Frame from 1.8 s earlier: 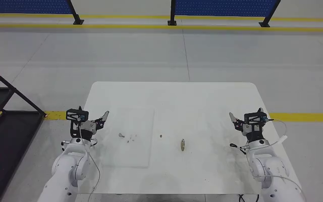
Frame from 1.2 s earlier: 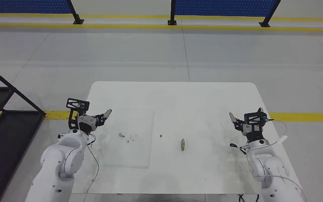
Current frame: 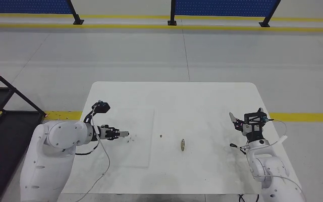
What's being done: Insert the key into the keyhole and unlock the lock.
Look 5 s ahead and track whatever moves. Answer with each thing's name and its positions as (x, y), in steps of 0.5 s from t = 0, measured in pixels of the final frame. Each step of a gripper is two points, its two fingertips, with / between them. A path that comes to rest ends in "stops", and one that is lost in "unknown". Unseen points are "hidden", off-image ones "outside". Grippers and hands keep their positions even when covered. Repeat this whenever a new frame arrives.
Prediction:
small silver key: hidden hidden hidden (122, 135) (122, 135) (122, 135) (121, 135) (116, 133) (110, 131) (107, 128) (108, 122)
robot's left gripper: (107, 131)/(130, 134) (109, 134)/(132, 135) (113, 136)/(127, 136) (118, 136)/(125, 136) (120, 135)/(124, 135) (120, 135)/(124, 135) (122, 134)/(123, 134) (122, 131)/(122, 131) (116, 132)/(116, 132) (107, 126)/(107, 126) (107, 120)/(107, 120)

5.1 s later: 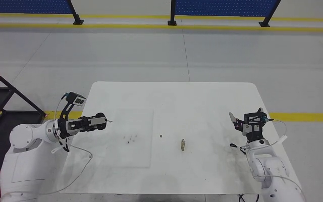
robot's right gripper: (228, 114)/(260, 110) (214, 112)/(247, 102) (194, 129)/(222, 109) (176, 144)/(203, 127) (175, 142)/(203, 129) (173, 145)/(201, 132) (172, 143)/(199, 130) (172, 147)/(198, 133) (172, 151)/(196, 136) (175, 151)/(189, 142) (177, 148)/(178, 148)

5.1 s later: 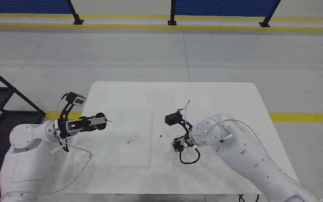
small silver key: (108, 121) (108, 121) (108, 121) (110, 121) (122, 122) (133, 123) (145, 124) (159, 126) (164, 126) (166, 125) (167, 125)
brass padlock: (176, 146) (167, 138) (169, 132) (171, 128) (173, 128) (175, 128) stops
robot's left gripper: (107, 120)/(107, 120) (107, 120)/(107, 120) (107, 120)/(107, 120) (107, 120)/(107, 120) (107, 120)/(107, 120) (129, 126)/(129, 126) (144, 122)/(144, 122) (160, 125)/(160, 125) (164, 126)/(164, 126) (166, 125)/(166, 125) (167, 124)/(167, 124)
robot's right gripper: (173, 148)/(174, 148) (163, 138)/(163, 138) (164, 133)/(164, 133) (166, 128)/(166, 128) (173, 127)/(173, 127) stops

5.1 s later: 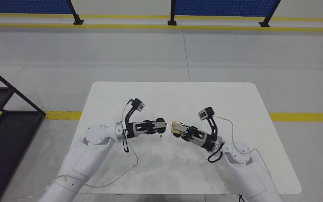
small silver key: (167, 125) (167, 125) (167, 126) (167, 126) (168, 126) (161, 125) (152, 123) (145, 121) (149, 119) stops
robot's left gripper: (167, 125)/(167, 124) (166, 124)/(166, 124) (166, 125)/(166, 125) (167, 126)/(167, 126) (168, 126)/(168, 126) (155, 120)/(155, 120) (151, 124)/(150, 124) (145, 121)/(145, 121) (150, 119)/(150, 119) (150, 121)/(150, 121) (150, 118)/(150, 119)

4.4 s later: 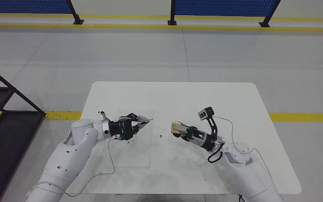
small silver key: (149, 120) (149, 121) (148, 121) (147, 121) (147, 126) (148, 130) (149, 133) (151, 135) stops
brass padlock: (178, 128) (178, 128) (178, 128) (178, 128) (178, 128) (175, 130) (169, 133) (166, 134) (165, 133) stops
robot's left gripper: (150, 121)/(150, 121) (151, 118)/(151, 118) (149, 123)/(149, 123) (148, 123)/(148, 123) (145, 130)/(145, 130) (147, 130)/(147, 131) (149, 134)/(149, 134) (151, 138)/(151, 138) stops
robot's right gripper: (173, 127)/(173, 127) (173, 127)/(173, 127) (173, 127)/(173, 127) (173, 127)/(173, 127) (173, 127)/(173, 127) (170, 127)/(170, 127) (162, 134)/(162, 134) (161, 133)/(161, 133) (160, 133)/(159, 133) stops

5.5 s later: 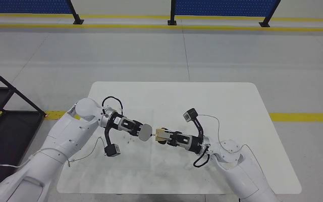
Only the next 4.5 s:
robot's left gripper: (152, 136)/(152, 136) (153, 136)/(153, 136) (152, 132)/(152, 136) (147, 114)/(143, 132) (148, 109)/(140, 134) (145, 104)/(141, 137) (145, 106)/(143, 138) (150, 112)/(149, 136) (145, 122)/(139, 134) (146, 130)/(140, 130)

